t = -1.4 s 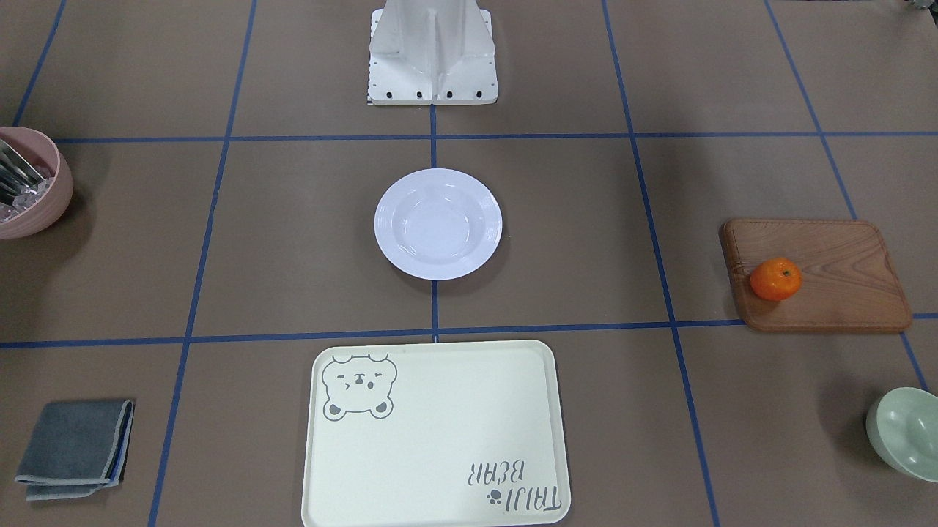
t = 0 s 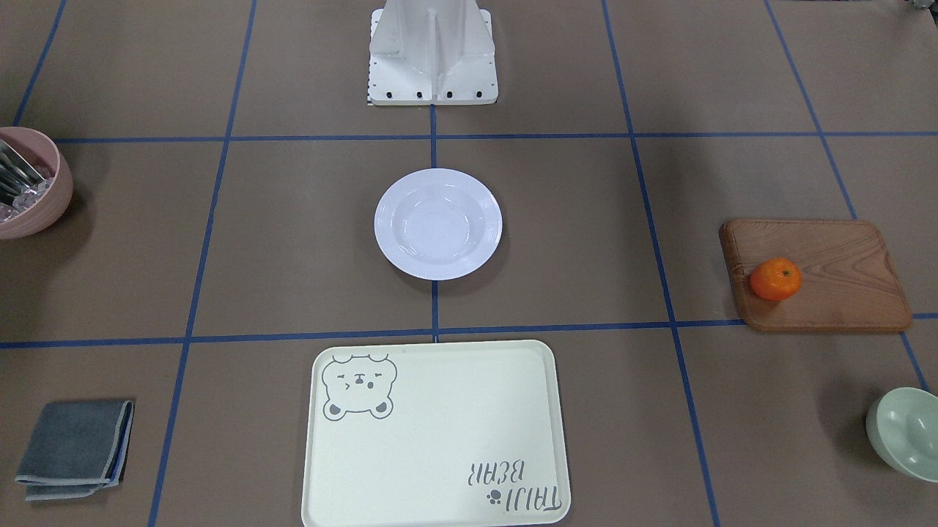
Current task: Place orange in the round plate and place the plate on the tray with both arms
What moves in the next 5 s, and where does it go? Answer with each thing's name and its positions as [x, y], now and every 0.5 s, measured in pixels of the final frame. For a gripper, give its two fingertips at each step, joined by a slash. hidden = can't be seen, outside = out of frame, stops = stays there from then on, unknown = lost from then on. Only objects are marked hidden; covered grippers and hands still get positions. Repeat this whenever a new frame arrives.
orange: [775, 280] [775, 280] [775, 280] [775, 280] [775, 280] [775, 280] [775, 280] [760, 281] [724, 285] [677, 283] [566, 247]
robot's left gripper: outside outside outside outside/[915, 213] [880, 245]/[824, 239] [831, 269]/[780, 267] [805, 271]/[756, 268] [799, 276]/[751, 272] [781, 283]/[743, 279] [684, 279]/[643, 281] [515, 219]/[475, 226]

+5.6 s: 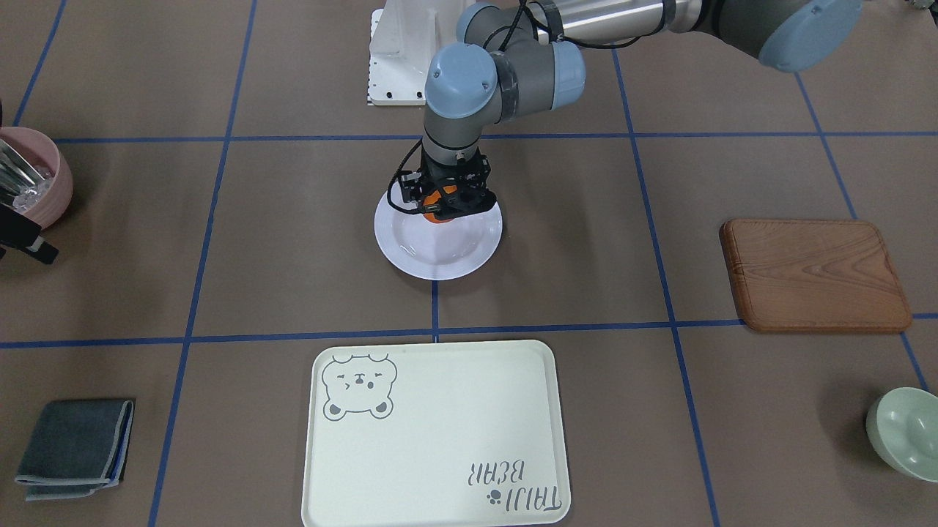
orange: [438, 205] [438, 212] [438, 220] stops
robot's left gripper: [460, 196]/[423, 203] [459, 204]/[423, 211] [457, 211]/[421, 218] [472, 220]/[423, 227] [570, 242]/[514, 247] [691, 276]/[631, 284] [727, 290]/[668, 301] [734, 290]/[676, 301] stops
robot's right gripper: [43, 252]/outside [100, 249]/[51, 250] [120, 246]/[71, 247] [134, 244]/[85, 247] [220, 240]/[175, 243] [332, 227]/[293, 233] [367, 228]/[333, 236] [379, 223]/[347, 232] [394, 216]/[362, 225] [404, 215]/[372, 224] [411, 209]/[381, 220]

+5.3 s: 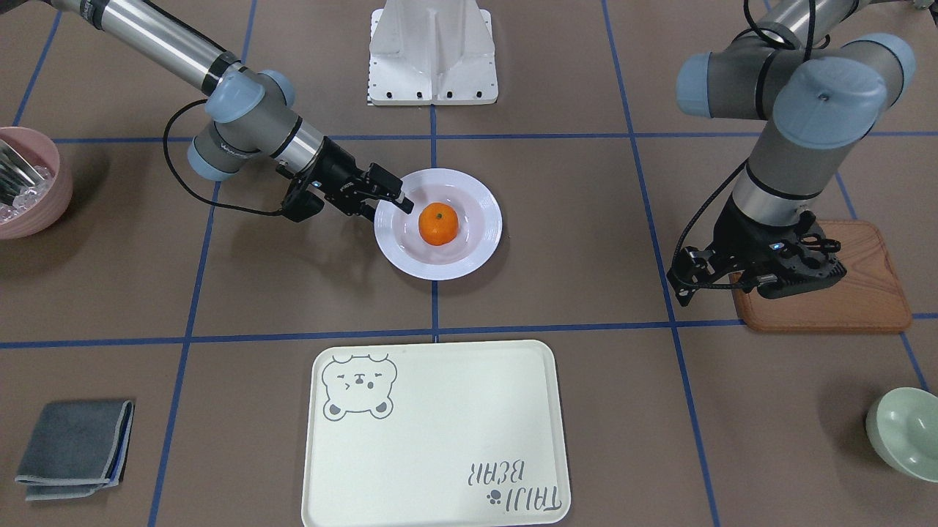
orange: [438, 224] [445, 225] [452, 227] [476, 234] [496, 251] [489, 295] [475, 360] [462, 425] [454, 450] stops
white round plate: [438, 224] [445, 225] [452, 227] [468, 228] [481, 239] [475, 281] [462, 345] [449, 409] [443, 434] stops
robot's left gripper: [741, 288]/[683, 300] [741, 289]/[684, 300] [741, 289]/[684, 300] [742, 289]/[684, 300] [745, 287]/[688, 298] [747, 287]/[690, 299] [748, 289]/[691, 301] [749, 291]/[693, 303] [750, 291]/[694, 304] [752, 292]/[696, 305] [817, 284]/[756, 289]
robot's right gripper: [412, 207]/[383, 218] [421, 207]/[392, 218] [429, 208]/[403, 217] [431, 214]/[426, 216] [446, 212]/[443, 213] [433, 263]/[430, 264] [424, 368]/[421, 367] [419, 395]/[416, 393] [408, 387]/[388, 377] [326, 357]/[272, 340] [125, 326]/[52, 321]

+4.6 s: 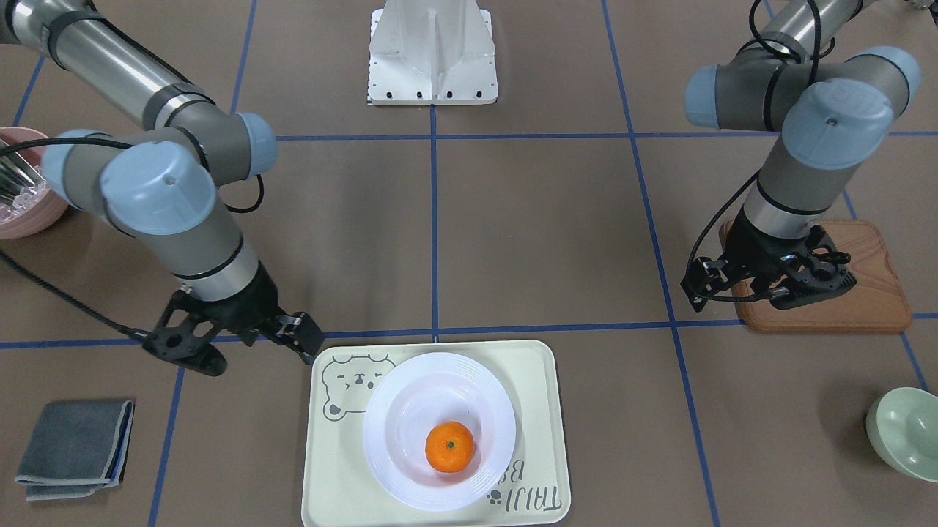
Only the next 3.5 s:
robot's left gripper: [755, 292]/[699, 305] [835, 280]/[774, 283] outside/[913, 232] outside outside stops
robot's right gripper: [306, 355]/[250, 338] [88, 319]/[12, 316] outside outside outside outside stops

